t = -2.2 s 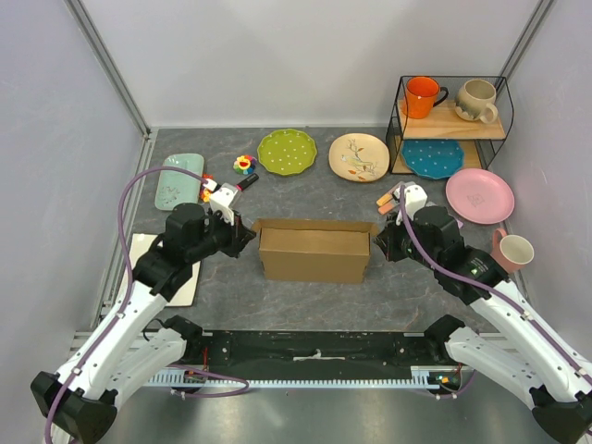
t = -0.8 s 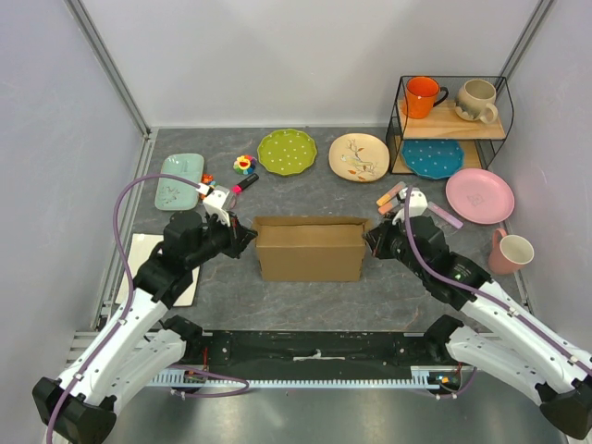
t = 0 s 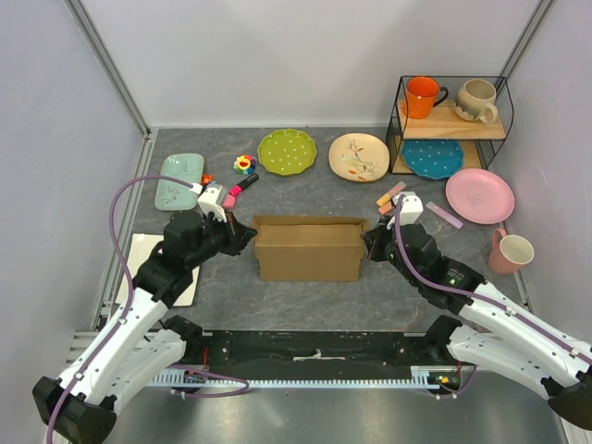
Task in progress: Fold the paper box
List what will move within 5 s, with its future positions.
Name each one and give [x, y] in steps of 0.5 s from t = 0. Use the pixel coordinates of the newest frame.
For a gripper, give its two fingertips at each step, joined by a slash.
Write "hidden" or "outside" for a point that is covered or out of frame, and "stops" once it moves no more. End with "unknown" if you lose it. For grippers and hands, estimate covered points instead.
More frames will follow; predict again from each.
robot's right gripper: [363, 235]/[363, 235] [363, 236]/[363, 236] [357, 244]/[371, 242] [362, 238]/[378, 236] [366, 233]/[366, 233] [365, 235]/[365, 235] [364, 235]/[364, 235] [364, 235]/[364, 235] [364, 236]/[364, 236] [364, 237]/[364, 237] [362, 241]/[373, 239]

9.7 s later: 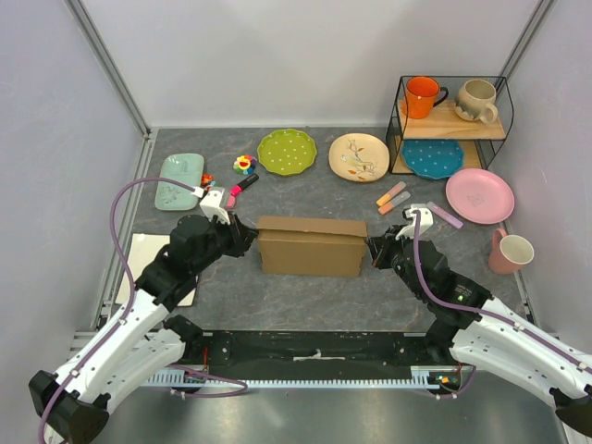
robot's left gripper: [255, 230]/[257, 230] [257, 229]/[257, 229] [260, 230]/[260, 230] [261, 230]/[261, 230] [261, 230]/[264, 230] [247, 241]/[252, 241] [264, 207]/[265, 207] [273, 225]/[274, 225] [274, 225]/[274, 225] [262, 212]/[265, 212] [273, 245]/[273, 245]
robot's right gripper: [366, 239]/[366, 239] [366, 239]/[366, 239] [366, 239]/[366, 239] [369, 238]/[379, 237] [359, 229]/[363, 228] [357, 231]/[360, 231] [356, 231]/[359, 230] [356, 227]/[360, 227] [359, 235]/[362, 235] [355, 231]/[360, 230] [355, 243]/[359, 242]

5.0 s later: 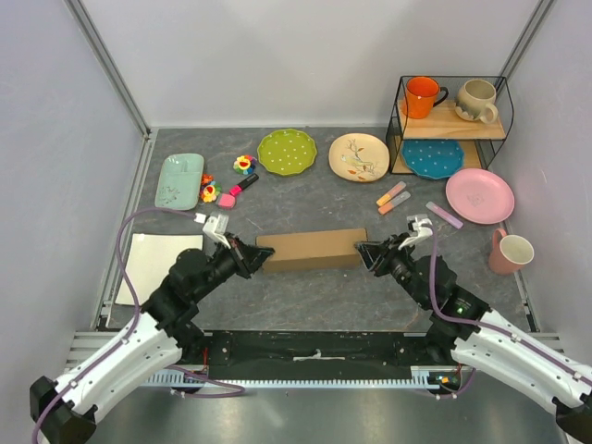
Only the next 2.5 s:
brown cardboard box: [312, 250] [315, 270] [317, 280] [319, 285] [316, 264] [314, 253]
robot's left gripper: [273, 249]/[273, 249] [249, 258]/[256, 260] [254, 281]/[266, 277] [271, 288]/[279, 285] [265, 245]/[272, 242] [259, 231]/[271, 226]
robot's right gripper: [355, 245]/[359, 244] [358, 267]/[374, 260] [348, 274]/[374, 272] [344, 277]/[368, 276] [338, 262]/[361, 265] [341, 243]/[365, 248]

